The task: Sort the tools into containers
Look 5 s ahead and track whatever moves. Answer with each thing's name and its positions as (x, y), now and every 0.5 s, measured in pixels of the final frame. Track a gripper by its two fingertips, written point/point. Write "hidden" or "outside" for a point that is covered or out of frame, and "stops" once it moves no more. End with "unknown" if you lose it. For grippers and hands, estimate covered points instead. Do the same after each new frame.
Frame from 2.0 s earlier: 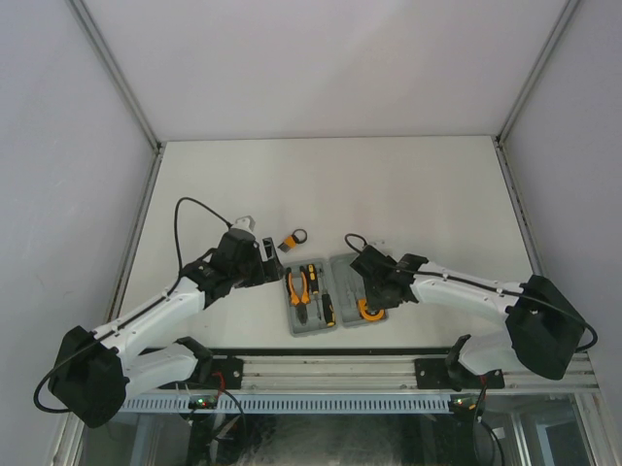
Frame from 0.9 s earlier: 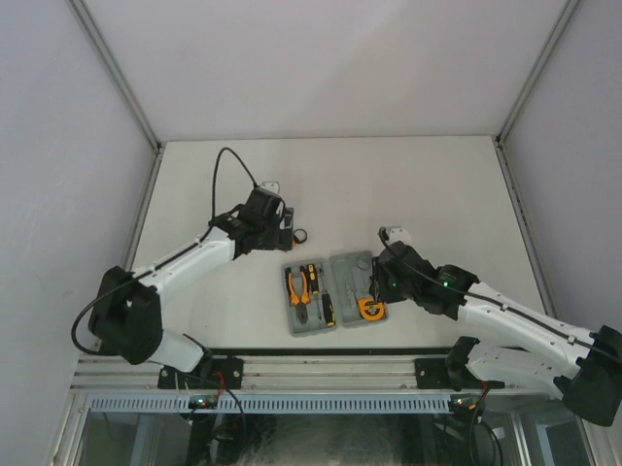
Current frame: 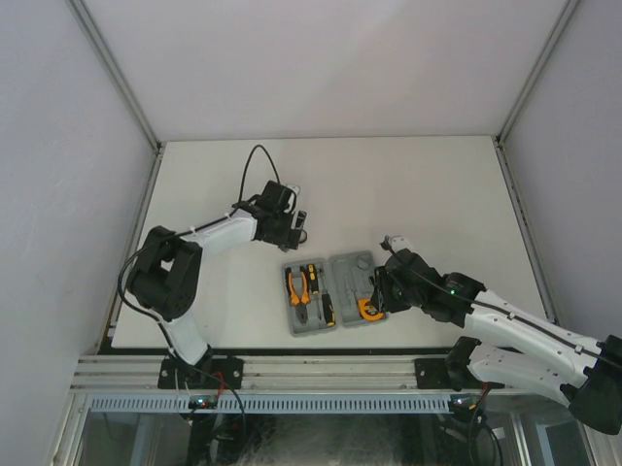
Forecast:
hex key set in orange holder: (288, 244) (288, 244) (287, 244) (287, 244) hidden hidden (340, 266) (341, 271) stops
robot's left gripper: (271, 238)/(295, 244) (279, 237)/(296, 242) (281, 241)/(296, 246) (285, 240)/(295, 243) (302, 234)/(312, 239) (328, 256)/(340, 259) (338, 264)/(349, 261) (338, 273)/(350, 268) (335, 274)/(353, 265) (325, 246)/(344, 240) (278, 230)/(290, 227)
robot's right gripper: (373, 301)/(382, 299) (373, 302)/(381, 300) (372, 303)/(381, 301) (372, 304)/(380, 302) (379, 296)/(388, 295) (393, 287)/(401, 288) (407, 288)/(416, 289) (408, 288)/(417, 290) (407, 289)/(416, 290) (389, 292)/(398, 292) (383, 294)/(392, 294)

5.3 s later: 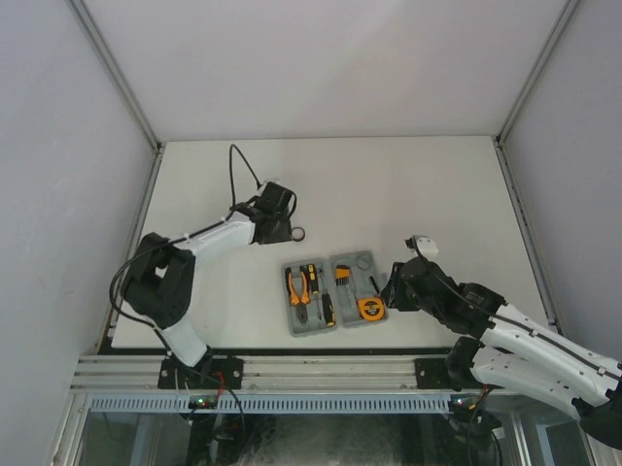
black tape roll: (297, 234) (297, 234) (297, 234) (297, 231) (305, 232) (329, 251) (339, 262) (345, 266) (346, 266) (346, 267) (359, 264)
robot's left gripper: (274, 238)/(286, 237) (282, 231)/(294, 229) (288, 232)/(295, 231) (292, 232)/(292, 232) (294, 221)/(294, 221) (324, 249)/(324, 249) (339, 264)/(339, 264) (340, 265)/(340, 265) (341, 267)/(341, 267) (337, 261)/(347, 263) (318, 253)/(328, 254)
robot's right gripper: (383, 293)/(392, 293) (383, 294)/(392, 294) (383, 294)/(392, 294) (384, 293)/(392, 293) (389, 287)/(397, 287) (378, 273)/(386, 274) (358, 269)/(365, 270) (352, 267)/(359, 268) (351, 267)/(355, 268) (353, 267)/(355, 267) (367, 262)/(369, 263)

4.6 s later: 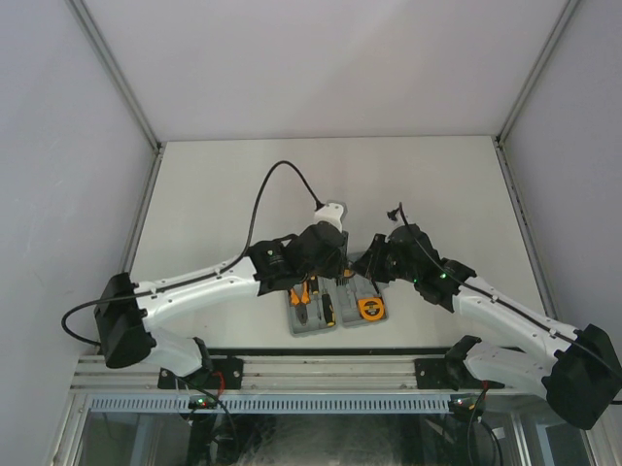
black tape roll: (346, 267) (361, 264) stops
robot's left gripper: (337, 259)/(347, 262) (311, 254)/(321, 255) (277, 273)/(286, 272) (277, 272)/(285, 271) (277, 272)/(285, 271) stops
robot's right gripper: (353, 266)/(355, 267) (369, 261)/(371, 262) (371, 259)/(373, 260) (369, 256)/(371, 257) (368, 254)/(370, 255) (368, 255)/(370, 256) (368, 255)/(374, 257) (359, 244)/(369, 244) (356, 246)/(373, 244) (356, 253)/(371, 251) (357, 254)/(369, 252)

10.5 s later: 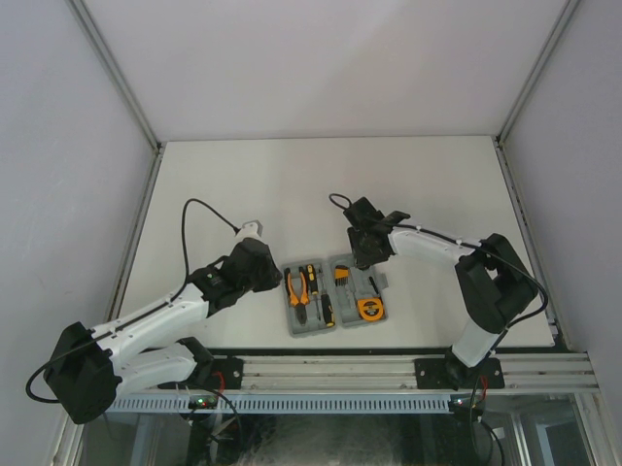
robot's left gripper: (276, 275)/(280, 274) (276, 275)/(280, 274) (276, 275)/(280, 274) (277, 276)/(280, 275) (300, 262)/(301, 262) (345, 258)/(345, 258) (352, 258)/(352, 258) stops
robot's right gripper: (361, 264)/(371, 262) (361, 264)/(370, 261) (360, 264)/(369, 261) (360, 256)/(369, 255) (365, 246)/(370, 246) (370, 255)/(373, 254) (367, 254)/(369, 254) (366, 256)/(368, 256) stops

